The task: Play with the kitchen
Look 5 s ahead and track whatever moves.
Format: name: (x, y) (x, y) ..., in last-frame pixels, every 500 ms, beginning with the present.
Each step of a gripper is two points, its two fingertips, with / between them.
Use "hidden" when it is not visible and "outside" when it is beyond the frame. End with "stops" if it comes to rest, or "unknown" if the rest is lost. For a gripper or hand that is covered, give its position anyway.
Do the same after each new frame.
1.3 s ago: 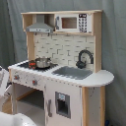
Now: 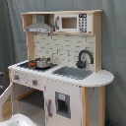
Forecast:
gripper: (3, 76)/(3, 85) outside outside outside outside outside outside outside outside outside outside

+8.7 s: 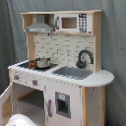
white oven door with window: (6, 112) (6, 112) (6, 112) (6, 112) (6, 112) (6, 112) (7, 113) (12, 113) (19, 113) (22, 112) (26, 110)
gripper: outside outside outside outside outside outside outside/(0, 105) (4, 95)/(8, 106) (18, 93)/(21, 104) (23, 92)/(26, 103) (25, 91)/(28, 102)

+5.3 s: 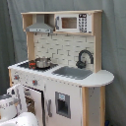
gripper: (27, 90)/(30, 100) (26, 85)/(29, 96) (19, 86)/(23, 97) (15, 85)/(20, 95) (13, 81)/(19, 91) (11, 77)/(18, 87) (10, 75)/(17, 84) (10, 74)/(18, 81) (10, 73)/(19, 79) (13, 72)/(22, 77) (17, 73)/(26, 76)

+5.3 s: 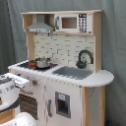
gripper: (20, 75)/(28, 78) (26, 80)/(34, 83) (32, 82)/(40, 84) (30, 82)/(38, 84) (31, 81)/(39, 83) (35, 82)/(35, 82) stops

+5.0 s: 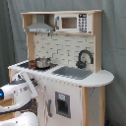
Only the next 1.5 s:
gripper: (34, 82)/(34, 82) (34, 82)/(34, 82) (32, 77)/(36, 87) (26, 78)/(31, 88)

